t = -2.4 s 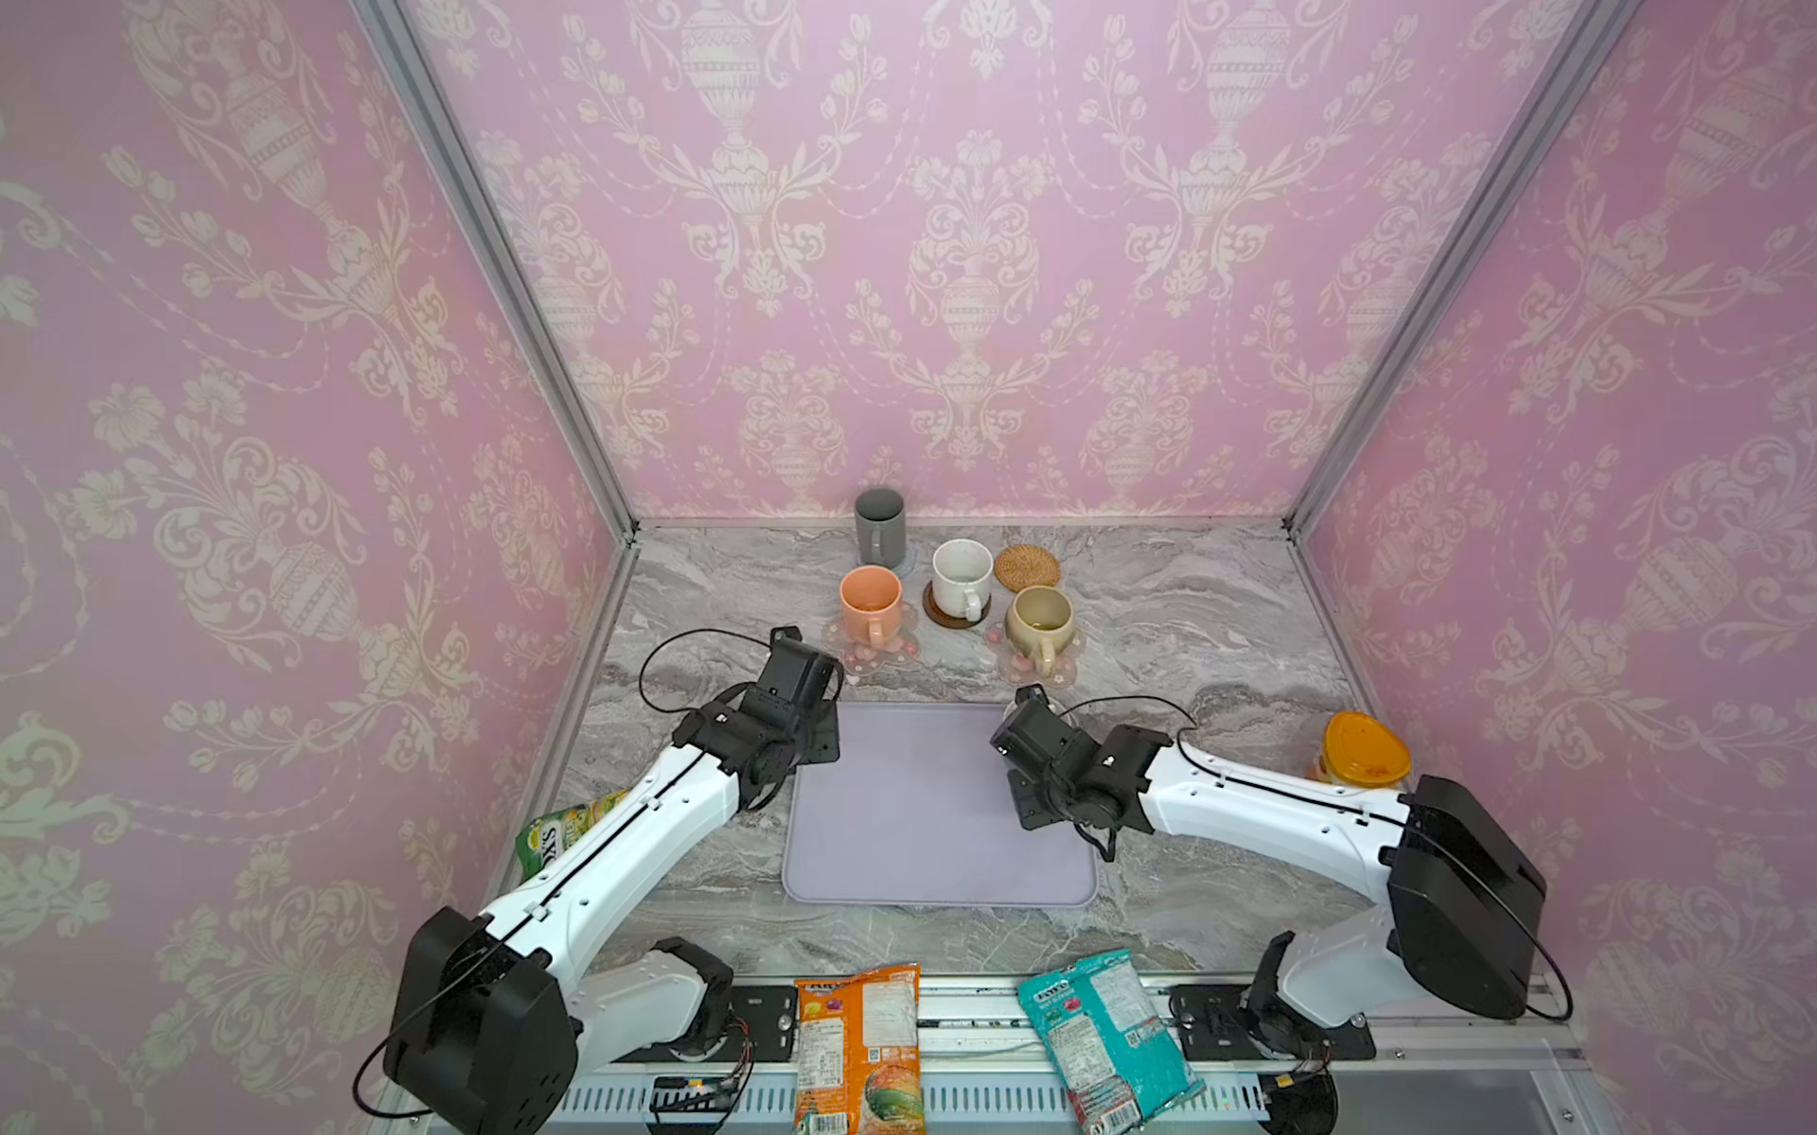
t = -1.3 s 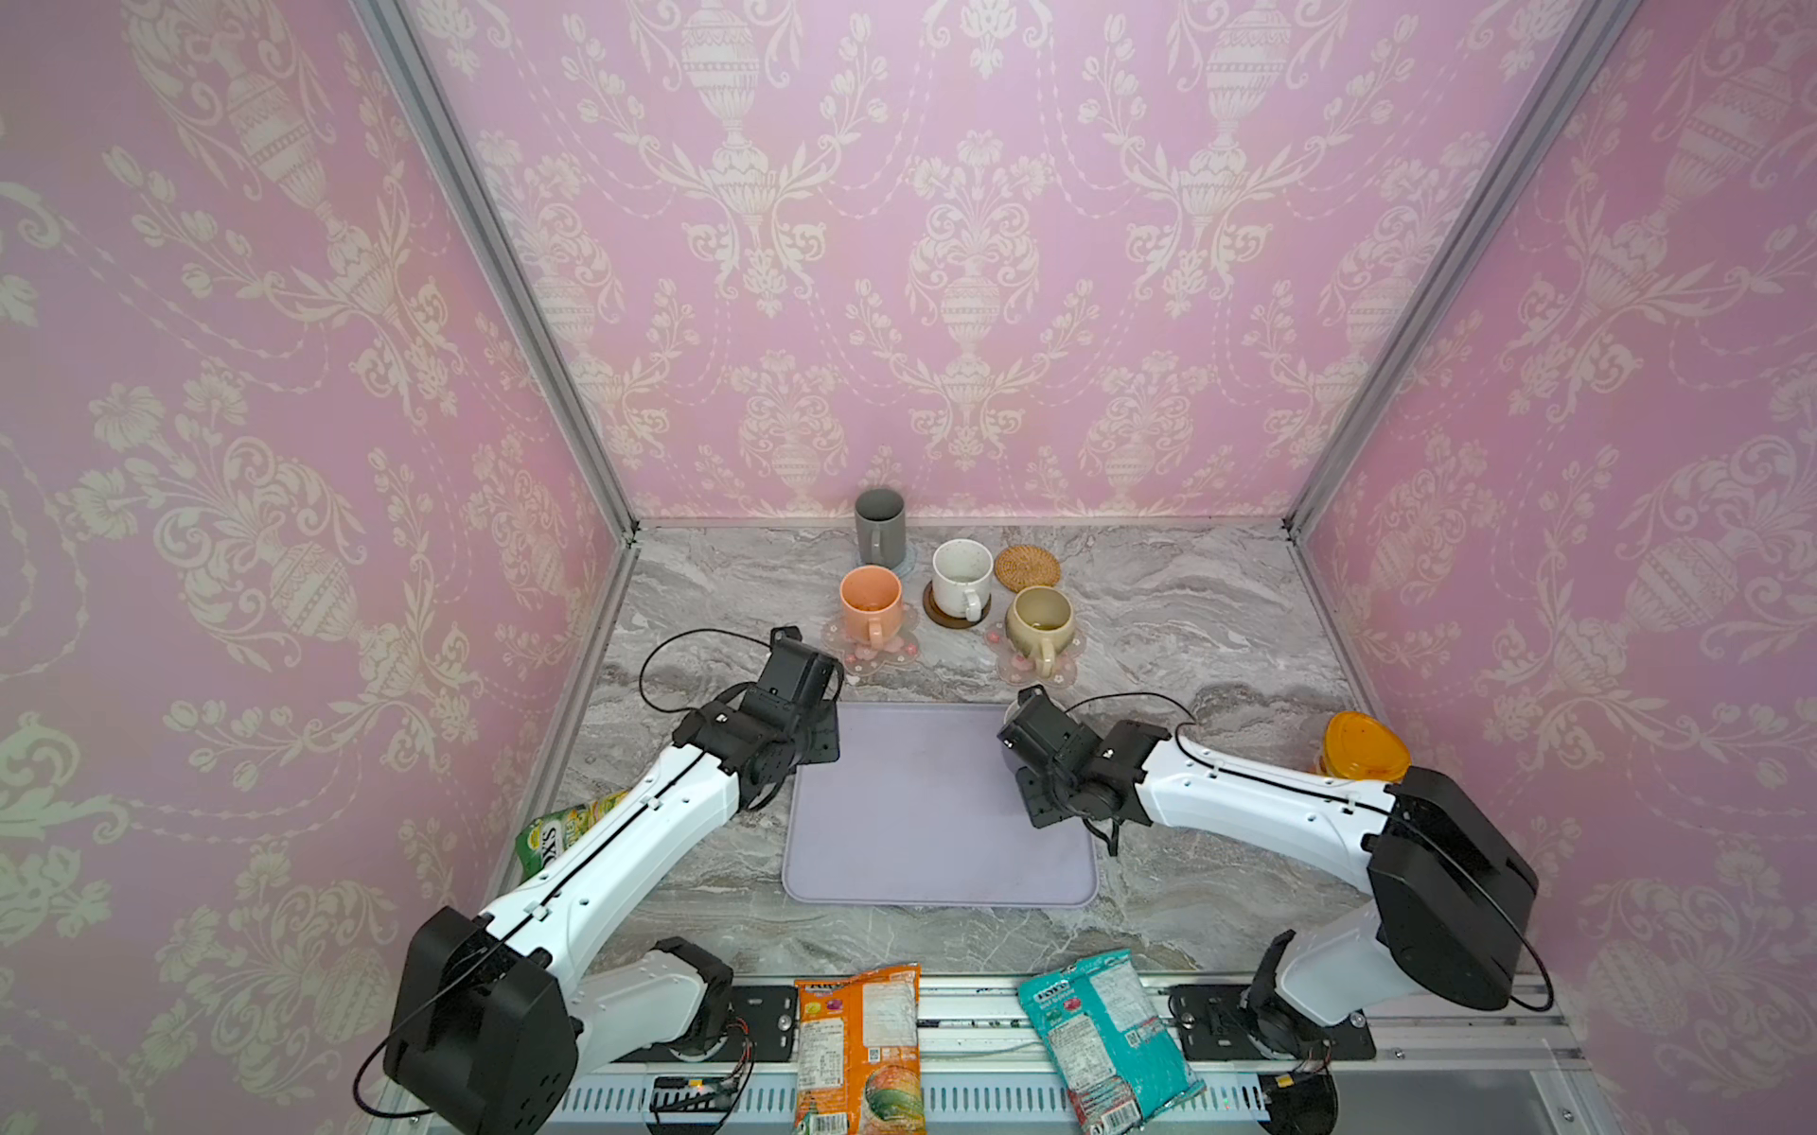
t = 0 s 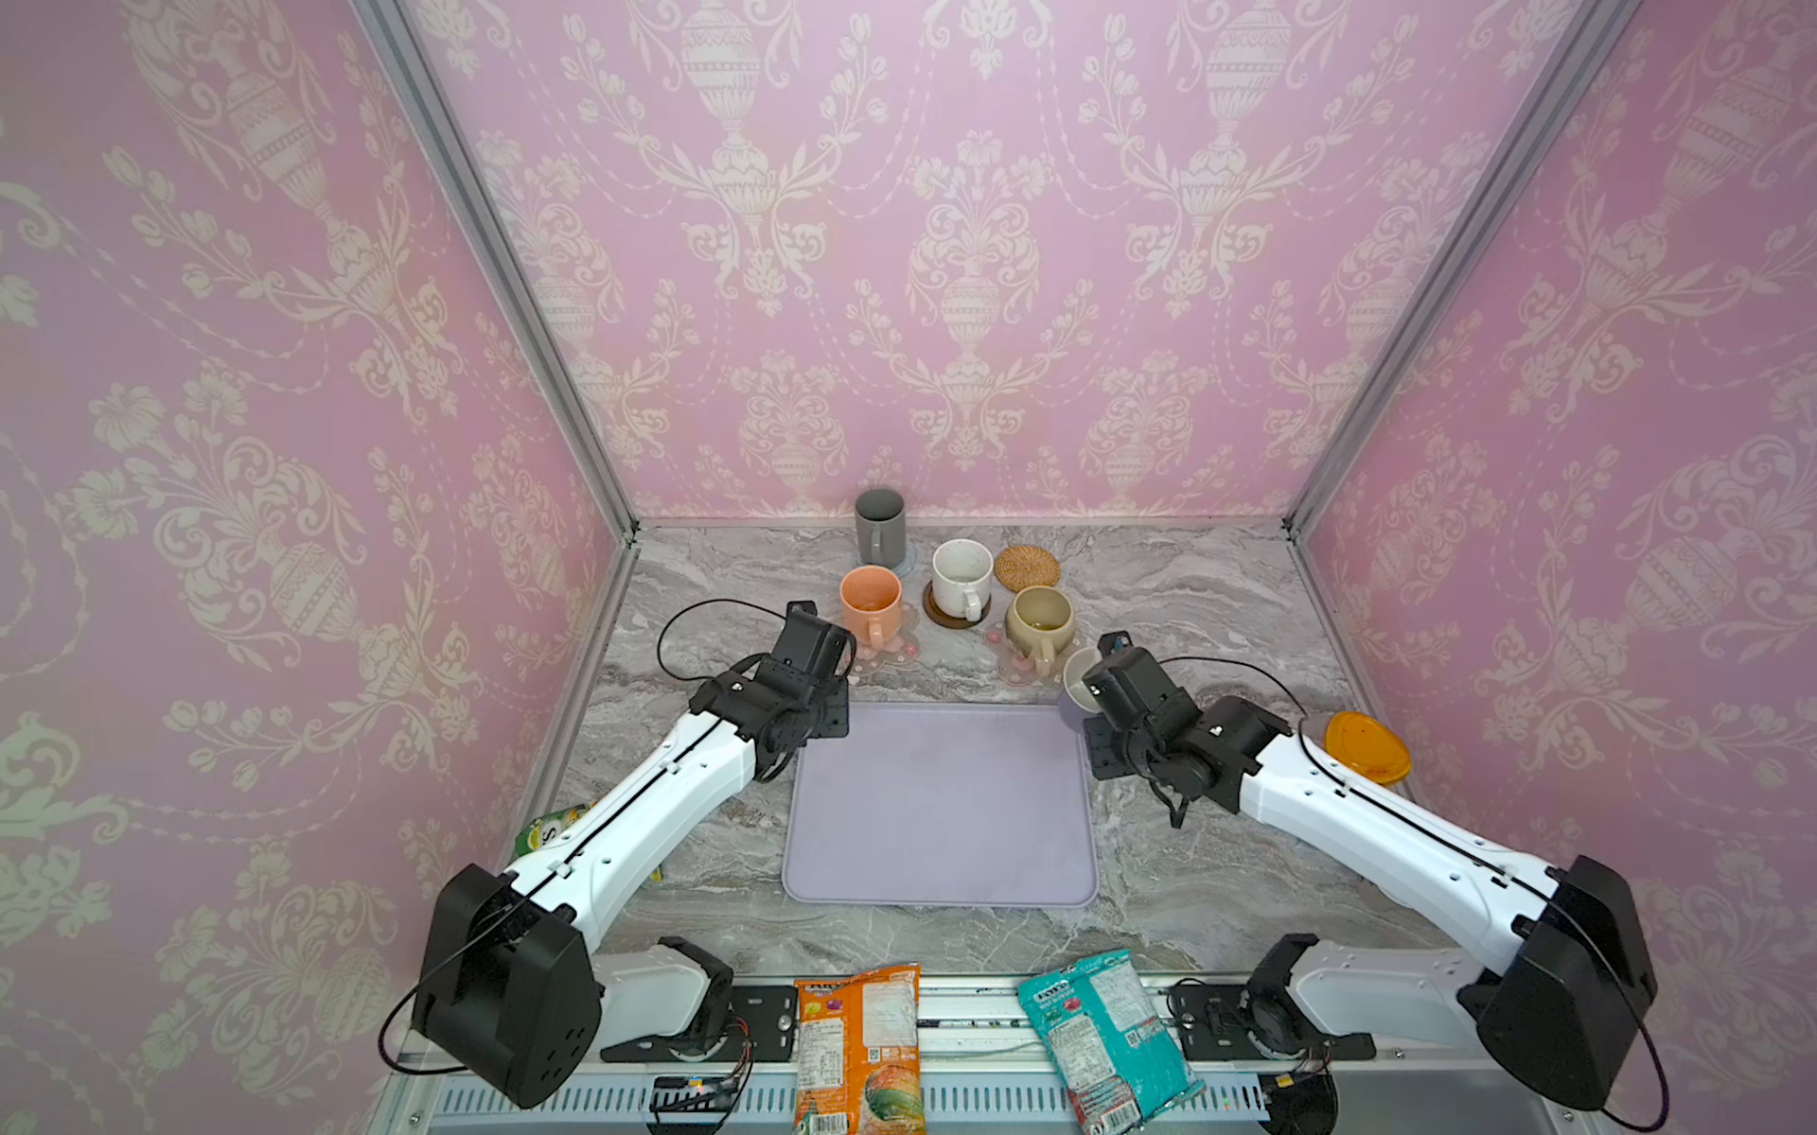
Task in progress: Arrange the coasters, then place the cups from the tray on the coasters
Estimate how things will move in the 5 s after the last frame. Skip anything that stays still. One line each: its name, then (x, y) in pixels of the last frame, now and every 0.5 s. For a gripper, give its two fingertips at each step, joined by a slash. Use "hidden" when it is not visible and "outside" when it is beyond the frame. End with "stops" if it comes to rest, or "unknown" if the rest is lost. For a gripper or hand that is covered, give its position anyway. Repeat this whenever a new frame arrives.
lavender mug with white interior: (1093, 684) (1158, 644) (1123, 573) (1084, 536) (1058, 528) (1036, 522) (1034, 534) stops
robot's left gripper: (800, 703)/(833, 702) (812, 677)/(845, 678) (809, 651)/(840, 652) (816, 631)/(845, 631) (831, 637)/(859, 636) (830, 631)/(857, 630) (831, 630)/(858, 629) (834, 630)/(860, 628) (835, 621)/(862, 619) stops
robot's right gripper: (1104, 732)/(1115, 730) (1163, 690)/(1174, 690) (1131, 608)/(1142, 608) (1085, 559)/(1094, 559) (1059, 561)/(1067, 561) (1036, 548)/(1044, 548) (1038, 562)/(1046, 561) (1038, 567)/(1046, 567) (1036, 568)/(1048, 567) stops

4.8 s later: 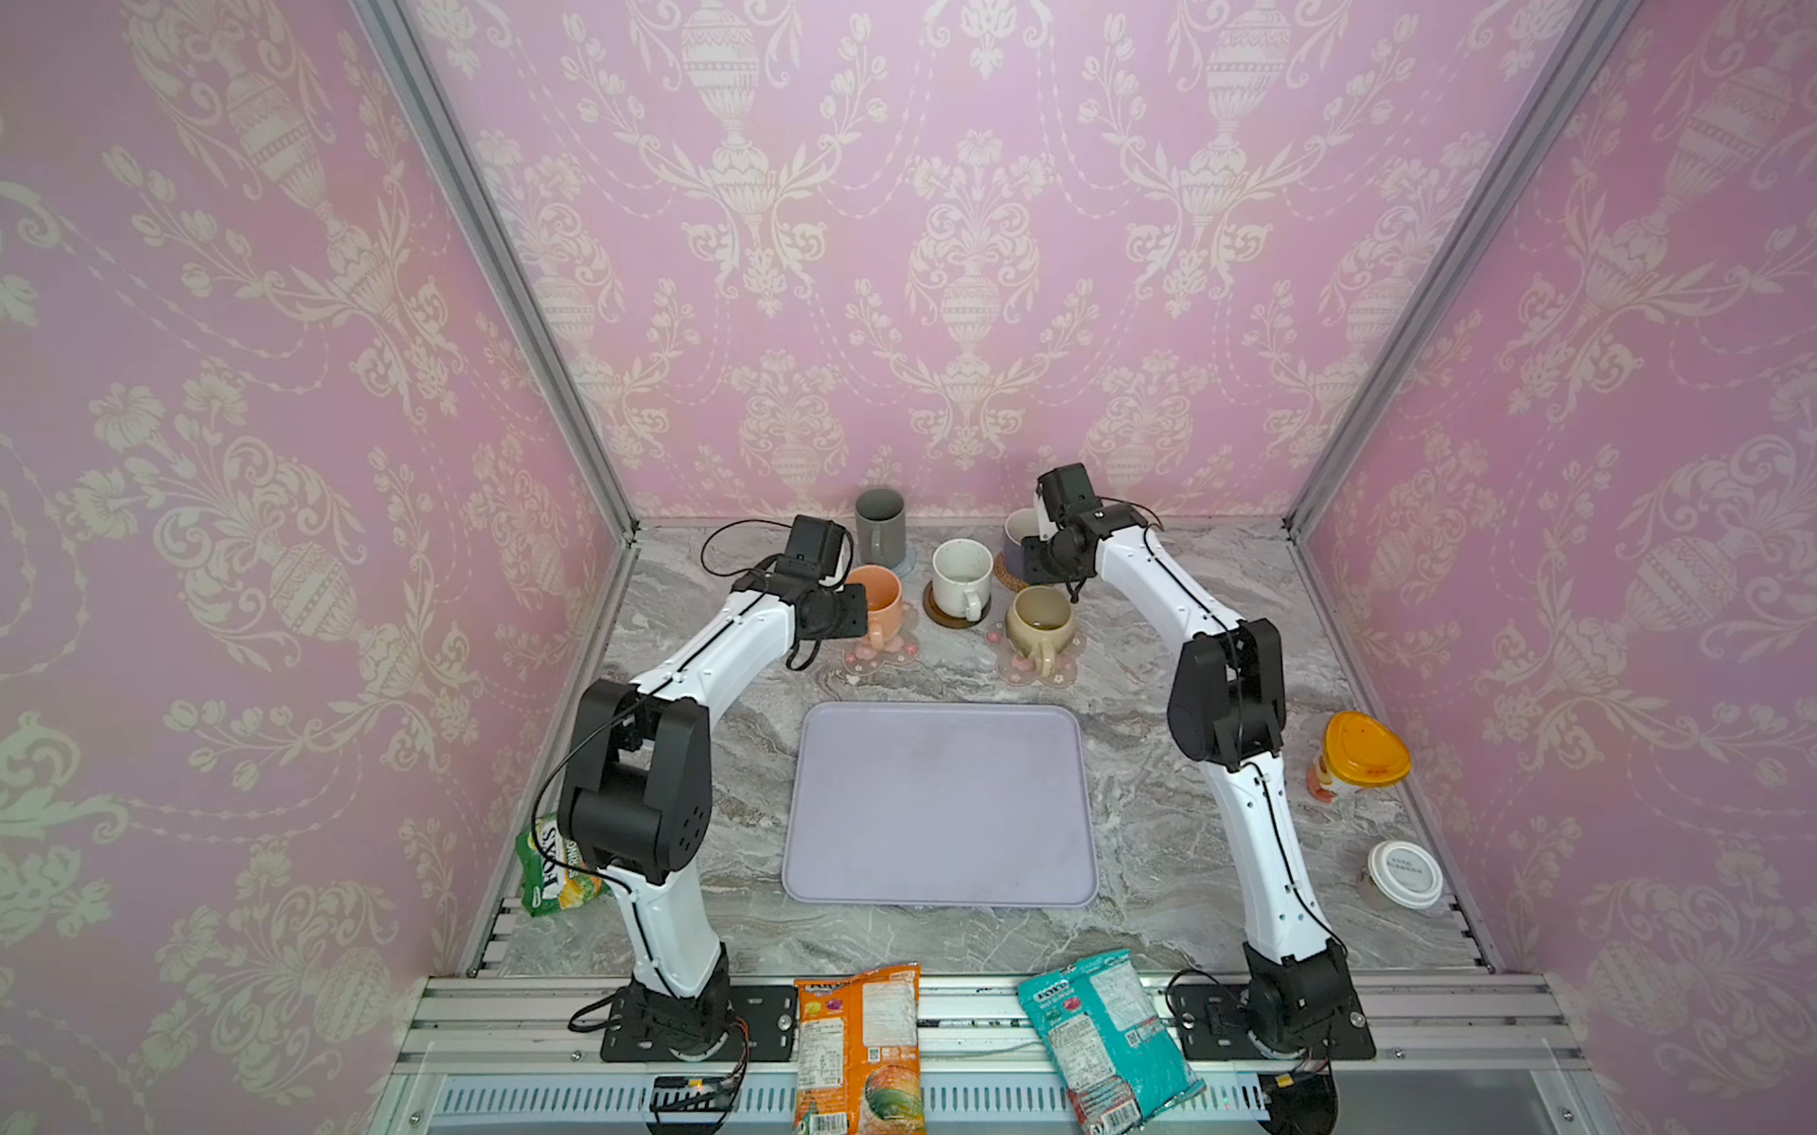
robot's left gripper: (833, 618)/(860, 615) (807, 613)/(837, 610) (748, 644)/(786, 643) (716, 695)/(755, 692) (669, 721)/(744, 708) (676, 697)/(748, 690) (699, 674)/(767, 672) stops
robot's right gripper: (1028, 569)/(1051, 567) (1063, 551)/(1094, 549) (1134, 642)/(1186, 635) (1211, 690)/(1280, 699) (1207, 697)/(1283, 716) (1180, 680)/(1251, 690) (1155, 689)/(1221, 691) (1149, 672)/(1216, 671) stops

